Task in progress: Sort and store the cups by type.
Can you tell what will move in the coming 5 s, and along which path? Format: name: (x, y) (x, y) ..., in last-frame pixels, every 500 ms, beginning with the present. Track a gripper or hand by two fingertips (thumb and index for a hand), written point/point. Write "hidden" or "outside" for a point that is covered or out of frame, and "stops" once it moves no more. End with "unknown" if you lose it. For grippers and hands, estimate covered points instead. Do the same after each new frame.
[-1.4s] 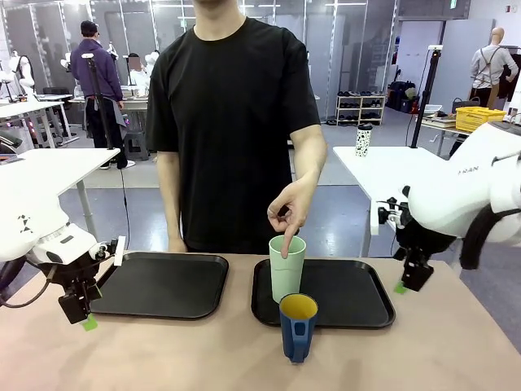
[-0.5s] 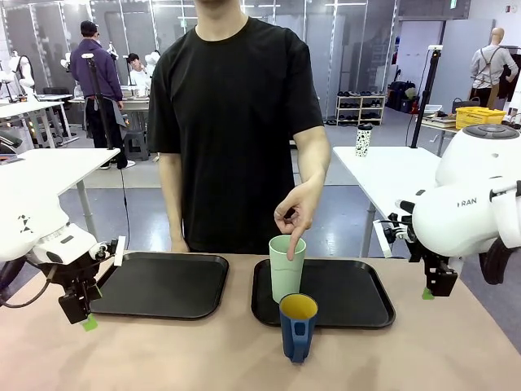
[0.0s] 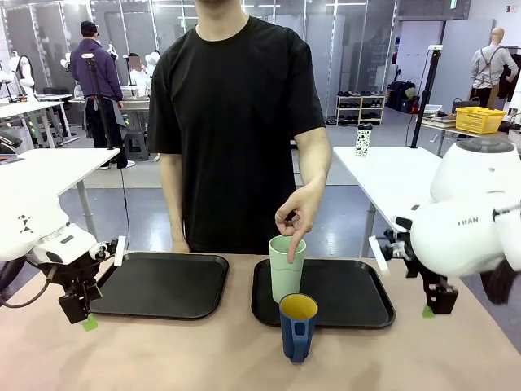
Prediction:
robot's right gripper: (412, 282)/(427, 317) (404, 298)/(421, 334) (378, 299)/(388, 333) (357, 302)/(365, 338) (352, 316)/(360, 352) (343, 294)/(349, 328) (344, 294)/(349, 328) (333, 292)/(339, 324) (320, 300)/(328, 330) (310, 307)/(320, 338) (302, 313)/(312, 343)

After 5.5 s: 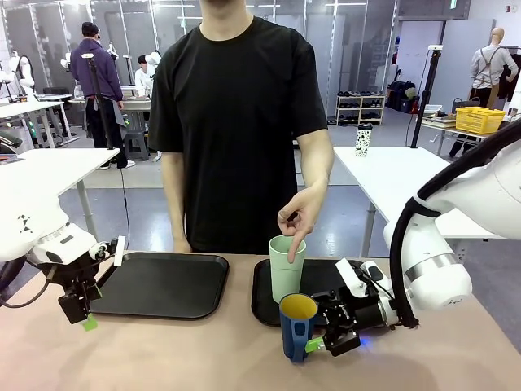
blue mug with yellow interior: (298, 326) (298, 326) (297, 325) (296, 325) (292, 314) (286, 294) (284, 287) (272, 293) (246, 301) (208, 287) (189, 275)
hand on the right: (284, 229)/(291, 262) (283, 229)/(290, 262) (290, 237)/(295, 263) (296, 246)/(301, 263) (299, 250)/(303, 264) (300, 251)/(304, 265) stops
robot's right gripper: (294, 316)/(303, 346) (290, 319)/(300, 348) (285, 316)/(294, 345) (280, 320)/(287, 343) (281, 317)/(287, 340) (274, 285)/(276, 306) (271, 281)/(272, 302) (268, 284)/(268, 305) (235, 295)/(232, 317) (201, 285)/(190, 305) (187, 267)/(174, 286)

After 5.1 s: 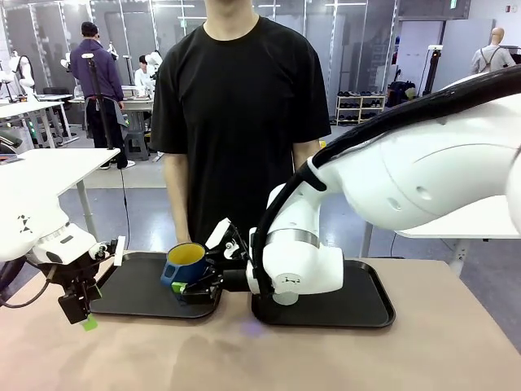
blue mug with yellow interior: (186, 274) (182, 278) (182, 276) (179, 274) (177, 277) (176, 281) (176, 284) (176, 284) (182, 284) (181, 285) (177, 285)
robot's right gripper: (185, 268)/(172, 287) (183, 269)/(170, 288) (182, 272)/(169, 290) (178, 267)/(164, 284) (178, 271)/(163, 287) (178, 278)/(163, 294) (181, 280)/(163, 297) (184, 277)/(163, 297) (191, 270)/(170, 289) (190, 276)/(169, 295) (190, 277)/(169, 296)

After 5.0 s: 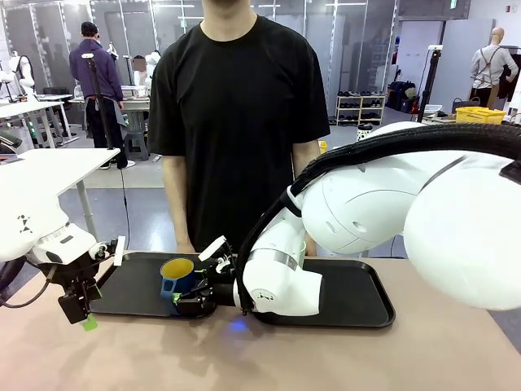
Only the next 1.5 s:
robot's right gripper: (190, 277)/(169, 296) (198, 277)/(177, 296) (209, 278)/(187, 299) (223, 286)/(200, 309)

